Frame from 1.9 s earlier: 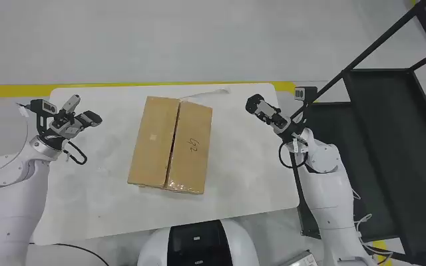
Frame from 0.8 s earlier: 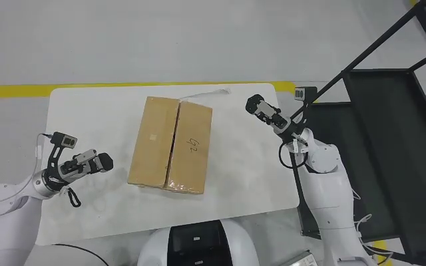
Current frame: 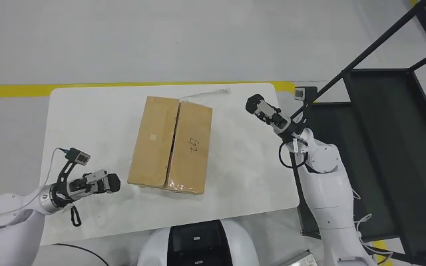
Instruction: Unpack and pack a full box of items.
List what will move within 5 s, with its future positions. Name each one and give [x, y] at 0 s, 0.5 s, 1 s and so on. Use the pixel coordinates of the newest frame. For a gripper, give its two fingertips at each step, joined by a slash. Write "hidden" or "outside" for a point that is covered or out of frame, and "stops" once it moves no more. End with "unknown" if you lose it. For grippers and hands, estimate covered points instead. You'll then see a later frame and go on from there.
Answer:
brown cardboard box: [170, 145] [170, 145] [169, 142] [168, 140] [168, 139] [168, 139] [167, 140] [163, 146] [161, 152] [164, 155] [167, 155]
robot's left gripper: [122, 180]/[103, 173] [137, 202]/[123, 195] [135, 183]/[114, 174] [121, 164]/[89, 154] [118, 159]/[84, 148] [122, 166]/[89, 155] [127, 166]/[97, 153] [115, 155]/[82, 143] [106, 146]/[69, 132] [112, 141]/[78, 127] [114, 150]/[82, 135]
robot's right gripper: [261, 104]/[249, 99] [261, 104]/[249, 99] [261, 104]/[249, 99] [261, 104]/[249, 99] [247, 92]/[244, 94] [226, 88]/[230, 95] [213, 103]/[216, 108] [211, 125]/[213, 125] [211, 149]/[213, 144] [217, 148]/[220, 142] [222, 148]/[227, 144]

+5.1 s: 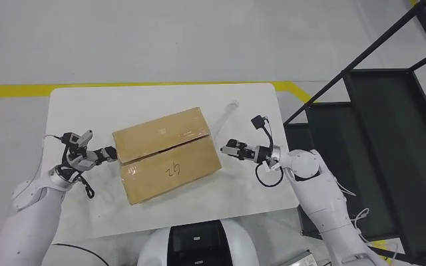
brown cardboard box: [167, 155] [173, 152] [179, 150] [183, 149] [185, 147] [186, 147] [186, 147] [186, 148] [186, 150] [186, 156] [186, 157]
robot's left gripper: [119, 148]/[88, 132] [135, 129]/[108, 109] [122, 136]/[92, 119] [141, 124]/[120, 104] [133, 131]/[108, 114] [133, 131]/[109, 113] [129, 131]/[104, 113] [128, 133]/[102, 115] stops
robot's right gripper: [222, 149]/[227, 146] [236, 144]/[239, 143] [247, 135]/[248, 134] [253, 133]/[252, 133] [253, 131]/[249, 130] [242, 144]/[242, 141] [231, 150]/[231, 148] [230, 154]/[225, 151] [231, 183]/[223, 171] [224, 211]/[221, 196] [214, 205]/[219, 192]

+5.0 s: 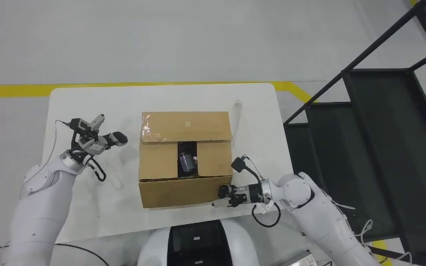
brown cardboard box: [186, 157] [184, 154] [184, 155] [184, 155] [184, 155] [184, 155] [184, 150] stops
robot's left gripper: [127, 133]/[101, 115] [126, 133]/[100, 115] [129, 143]/[98, 126] [139, 151]/[109, 133] [148, 137]/[122, 118] [148, 124]/[117, 104] [152, 95]/[121, 69] [152, 83]/[125, 53] [149, 96]/[135, 66] [147, 104]/[136, 74] [129, 97]/[106, 73]
robot's right gripper: [214, 205]/[219, 192] [204, 202]/[211, 189] [211, 202]/[213, 189] [246, 172]/[231, 162] [268, 149]/[249, 144] [275, 144]/[255, 140] [275, 144]/[255, 140] [275, 144]/[255, 140] [275, 144]/[255, 140] [275, 144]/[255, 140] [252, 143]/[241, 139]

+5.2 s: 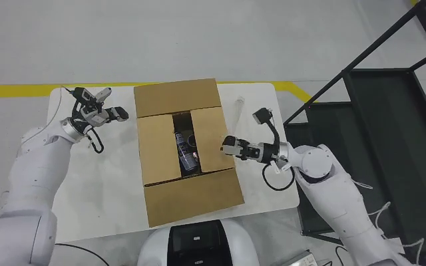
robot's left gripper: [128, 110]/[108, 88] [128, 136]/[112, 123] [127, 136]/[112, 123] [125, 137]/[111, 127] [120, 136]/[101, 127] [103, 131]/[65, 124] [107, 132]/[96, 115] [115, 140]/[113, 119] [128, 143]/[133, 125] [116, 131]/[113, 119] [140, 123]/[141, 120]
robot's right gripper: [223, 149]/[224, 144] [182, 167]/[196, 162] [182, 167]/[196, 162] [161, 174]/[183, 168] [142, 187]/[161, 173] [109, 217]/[131, 190] [96, 212]/[120, 185] [129, 193]/[148, 163] [172, 183]/[184, 159] [181, 177]/[193, 157] [213, 154]/[225, 145]

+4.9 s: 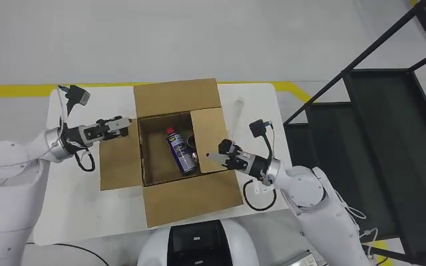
robot's left gripper: [131, 124]/[129, 122] [174, 122]/[187, 121] [183, 127]/[197, 125] [192, 131]/[207, 126] [203, 121]/[211, 115] [221, 125]/[225, 119] [206, 124]/[205, 121] [159, 128]/[149, 129] [130, 136]/[105, 137] [129, 137]/[100, 136] [129, 137]/[100, 136]
robot's right gripper: [208, 156]/[220, 146] [224, 153]/[235, 147] [222, 153]/[232, 148] [220, 155]/[231, 149] [208, 180]/[217, 166] [193, 195]/[206, 177] [231, 153]/[245, 150] [232, 138]/[250, 147] [222, 139]/[244, 147] [182, 151]/[215, 142] [174, 149]/[208, 137]

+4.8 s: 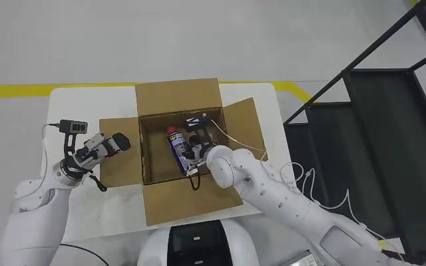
blue spray can with red cap: [182, 150] [181, 150] [181, 150] [181, 150] [180, 150] [179, 150] [177, 151] [173, 153] [168, 155] [167, 155] [172, 154]
dark metal cylindrical sleeve: [194, 141] [194, 141] [194, 141] [194, 141] [194, 141] [194, 141] hidden hidden [195, 142] [212, 142] [212, 143]
robot's right gripper: [174, 151]/[208, 139] [174, 149]/[208, 137] [180, 147]/[214, 137] [184, 143]/[209, 137] [180, 143]/[209, 137] [182, 142]/[207, 137] [186, 140]/[199, 137] [177, 142]/[191, 138] [189, 141]/[203, 135] [206, 143]/[221, 136] [206, 143]/[221, 136]

